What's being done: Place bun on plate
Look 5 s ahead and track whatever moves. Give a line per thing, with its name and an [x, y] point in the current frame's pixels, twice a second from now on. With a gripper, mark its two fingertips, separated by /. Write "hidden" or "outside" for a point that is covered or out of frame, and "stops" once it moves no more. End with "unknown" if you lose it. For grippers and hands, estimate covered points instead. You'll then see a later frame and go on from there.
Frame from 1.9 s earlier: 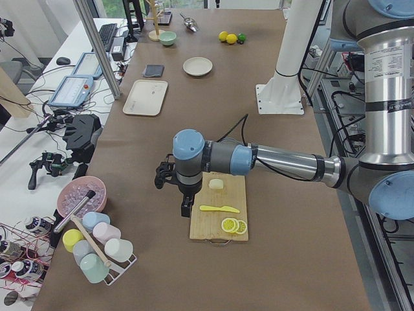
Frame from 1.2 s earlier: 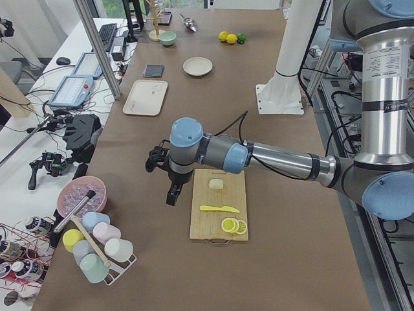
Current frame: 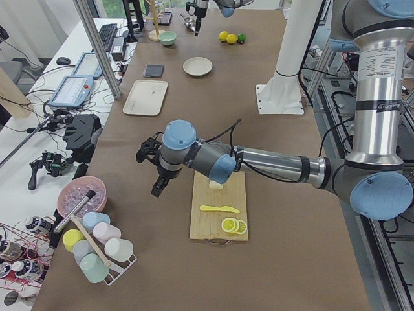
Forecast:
round cream plate: [197, 66] [197, 66] [197, 66] [198, 68] [198, 70] [201, 81] [204, 91] [207, 100] stops
left gripper: [155, 196]/[157, 193] [154, 194]/[157, 191] [153, 192]/[156, 189] [154, 192]/[156, 190] [154, 192]/[157, 190] [155, 193]/[158, 190] [156, 193]/[158, 190] [159, 193]/[161, 190] [174, 191]/[176, 188] [190, 190]/[191, 186] [201, 191]/[202, 187]
right gripper: [196, 36]/[197, 34] [197, 48]/[198, 46] [198, 60]/[199, 58] [198, 61]/[199, 59] [199, 63]/[200, 61] [203, 72]/[204, 70] [207, 82]/[209, 80] [210, 86]/[211, 84] [203, 66]/[204, 64] [196, 45]/[197, 43] [196, 32]/[197, 30]

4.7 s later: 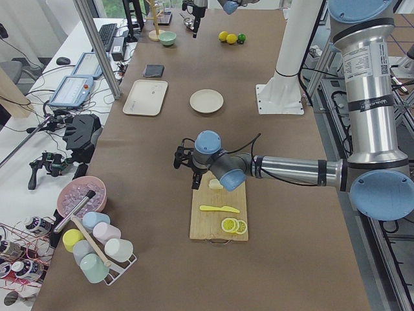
pale bun: [216, 184] [216, 184] [216, 180] [217, 174] [218, 167] [216, 151] [212, 129] [208, 106] [207, 98] stops
left gripper: [195, 189]/[196, 185] [204, 192]/[205, 187] [207, 188]/[209, 184] [207, 181]/[209, 177] [208, 174]/[209, 170] [207, 157]/[208, 153] [205, 133]/[206, 130] [203, 110]/[205, 107] [201, 101]/[202, 98] [199, 102]/[200, 99] [188, 113]/[187, 110]
right gripper: [194, 38]/[195, 36] [197, 28]/[198, 26] [199, 25]/[199, 23] [199, 25]/[199, 23] [199, 25]/[199, 23] [201, 22]/[202, 20] [204, 18]/[205, 17] [208, 14]/[209, 13] outside outside outside

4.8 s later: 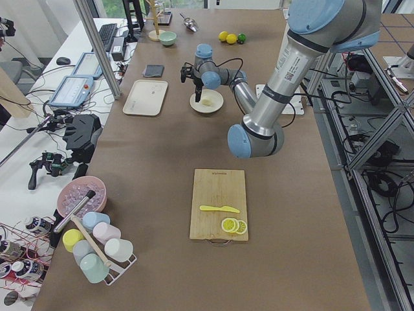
left gripper: [197, 102]/[198, 99] [173, 130]/[171, 126] [152, 159]/[147, 154] [162, 210]/[154, 206] [184, 231]/[177, 228] [185, 237]/[180, 234] [185, 241]/[181, 238] [184, 246]/[182, 242] [186, 253]/[186, 249] [187, 258]/[189, 253] [187, 258]/[189, 254]

